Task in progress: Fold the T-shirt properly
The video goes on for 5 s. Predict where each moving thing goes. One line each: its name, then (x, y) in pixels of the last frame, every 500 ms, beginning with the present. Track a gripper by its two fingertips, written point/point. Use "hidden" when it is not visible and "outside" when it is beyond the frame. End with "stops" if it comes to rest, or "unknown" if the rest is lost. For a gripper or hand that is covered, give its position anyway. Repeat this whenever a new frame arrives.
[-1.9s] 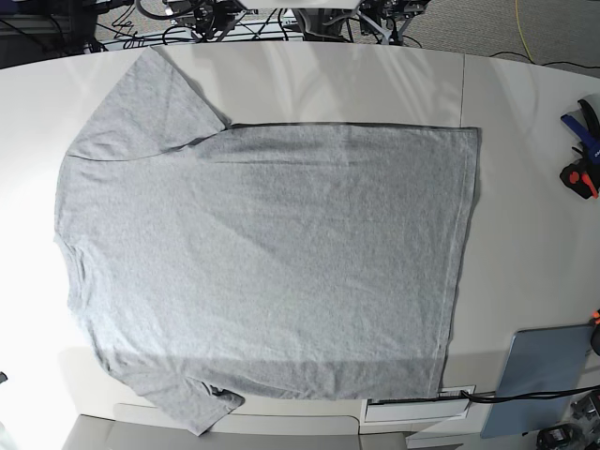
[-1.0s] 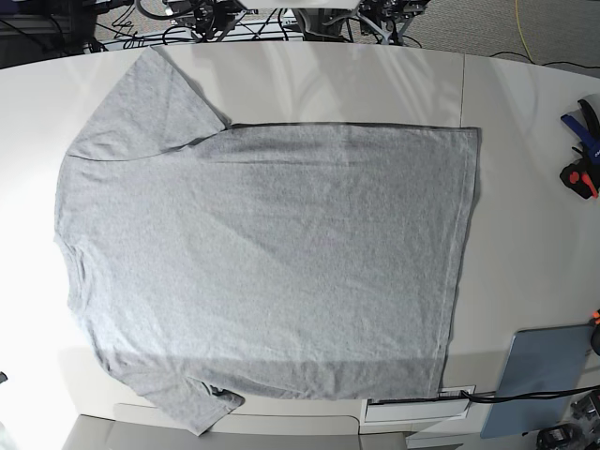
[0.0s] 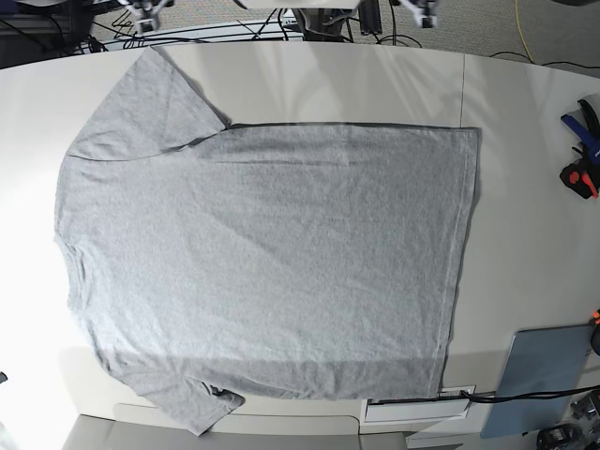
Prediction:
robot's left gripper: (410, 3)/(396, 4) (475, 6)/(459, 2) (500, 73)/(487, 58) (498, 124)/(488, 107) (467, 143)/(456, 121) (460, 151)/(452, 130) (457, 158)/(453, 142) (454, 145)/(453, 144) (452, 145)/(452, 143) (436, 148)/(436, 147) (437, 149)/(436, 147)
robot's right gripper: outside outside (126, 44)/(120, 50) (101, 78)/(95, 84) (91, 107)/(84, 112) (78, 105)/(72, 111) (78, 105)/(72, 111) (92, 95)/(72, 118) (75, 94)/(62, 121) (104, 86)/(95, 112) (122, 95)/(112, 121)

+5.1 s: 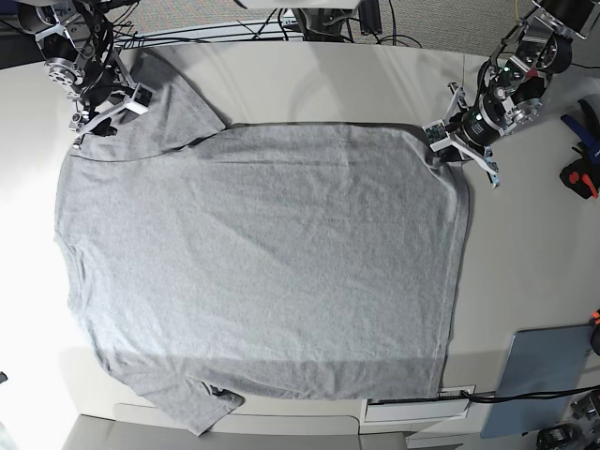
grey T-shirt: (257, 252) (257, 253) (257, 253) (254, 247) (251, 226) (252, 204) (251, 200) (251, 213) (251, 222) stops
robot's left gripper: (437, 149)/(436, 147) (437, 149)/(436, 147) (436, 149)/(436, 147) (436, 149)/(436, 147) (455, 118)/(454, 116) (455, 77)/(454, 75) (456, 72)/(456, 70) (474, 110)/(473, 108) (456, 143)/(455, 141) (454, 162)/(453, 161) (450, 158)/(449, 157)
robot's right gripper: (122, 95)/(113, 121) (121, 107)/(111, 132) (122, 108)/(116, 123) (119, 113)/(118, 115) (106, 72)/(105, 74) (99, 57)/(98, 59) (98, 41)/(97, 43) (75, 97)/(74, 99) (83, 133)/(82, 135) (98, 152)/(97, 154) (102, 154)/(101, 156)

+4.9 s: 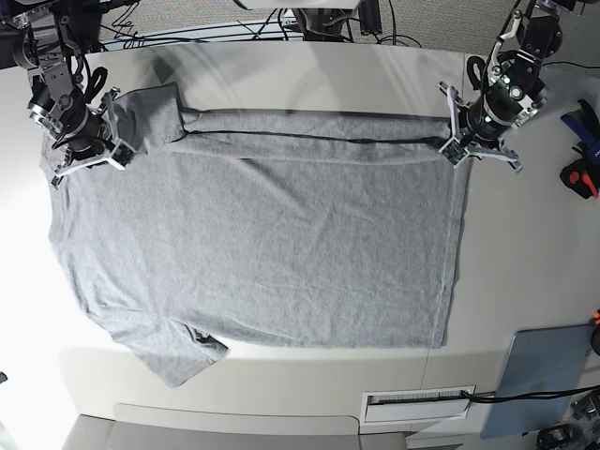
robot's left gripper: (451, 159)/(450, 158) (450, 164)/(449, 162) (463, 183)/(443, 165) (467, 183)/(446, 165) (468, 187)/(446, 170) (469, 187)/(447, 170) (469, 188)/(447, 170) (469, 187)/(447, 170) (459, 185)/(436, 169) stops
robot's right gripper: (102, 154)/(101, 156) (97, 163)/(96, 165) (103, 161)/(91, 177) (119, 147)/(105, 162) (101, 102)/(93, 120) (118, 93)/(112, 111) (116, 103)/(113, 112) (111, 140)/(111, 141) (117, 197)/(117, 198) (128, 228)/(127, 229) (142, 217)/(126, 231)

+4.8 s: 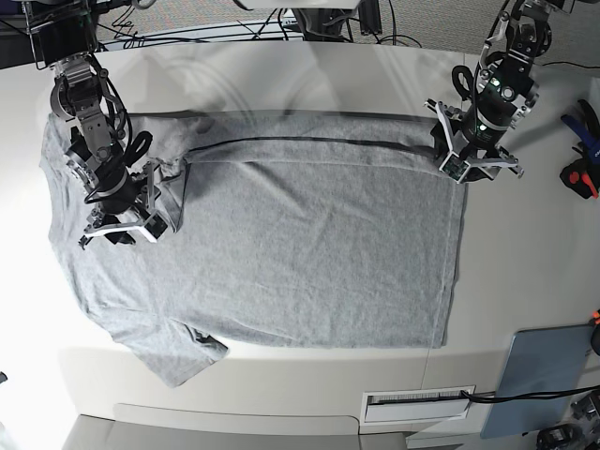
robot's right gripper: (143, 218)/(129, 234) (138, 194)/(137, 194) (158, 168)/(157, 168) (193, 205)/(193, 205) (145, 249)/(120, 260) (134, 255)/(112, 257) (151, 240)/(129, 244) (147, 246)/(128, 249) (142, 237)/(128, 239) (127, 238)/(124, 238) (129, 247)/(126, 248)

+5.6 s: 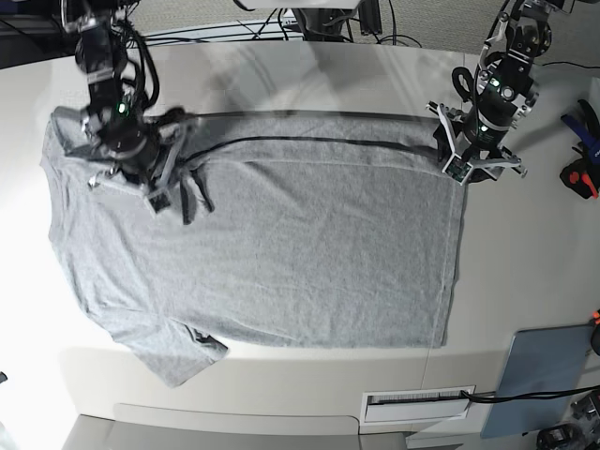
grey T-shirt: (251, 228) (251, 228) (251, 228) (251, 228) (251, 228) (251, 229) (252, 217) (256, 203) (259, 199) (261, 197) (264, 193)
robot's left gripper: (464, 185)/(441, 169) (464, 185)/(441, 170) (464, 185)/(441, 170) (459, 180)/(447, 172) (428, 170)/(422, 167) (443, 155)/(436, 153) (442, 131)/(436, 129) (448, 105)/(442, 103) (449, 98)/(444, 95) stops
robot's right gripper: (161, 178)/(158, 179) (171, 136)/(168, 138) (192, 124)/(177, 134) (145, 165)/(139, 167) (88, 138)/(87, 138) (89, 131)/(89, 131) (75, 99)/(75, 99) (61, 78)/(61, 78) (53, 65)/(53, 65) (45, 115)/(45, 115) (60, 95)/(59, 95)

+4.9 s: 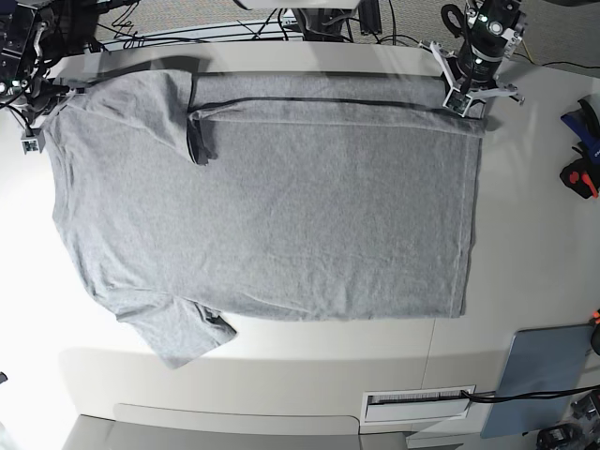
grey T-shirt: (262, 196) (269, 182) (275, 168) stops
robot's left gripper: (450, 98)/(444, 95) (453, 78)/(448, 75) (462, 66)/(458, 62) (499, 139)/(486, 133) (497, 225)/(479, 222) (505, 279)/(489, 281) (492, 275)/(477, 277) (475, 273)/(463, 274) (477, 275)/(475, 275) (446, 276)/(444, 276) (437, 276)/(435, 276)
robot's right gripper: (60, 101)/(59, 101) (59, 78)/(59, 79) (35, 98)/(34, 98) (47, 144)/(26, 146) (90, 184)/(67, 190) (110, 195)/(87, 202) (109, 192)/(86, 200) (108, 197)/(84, 204) (103, 218)/(79, 225) (96, 267)/(76, 266) (131, 277)/(111, 280)

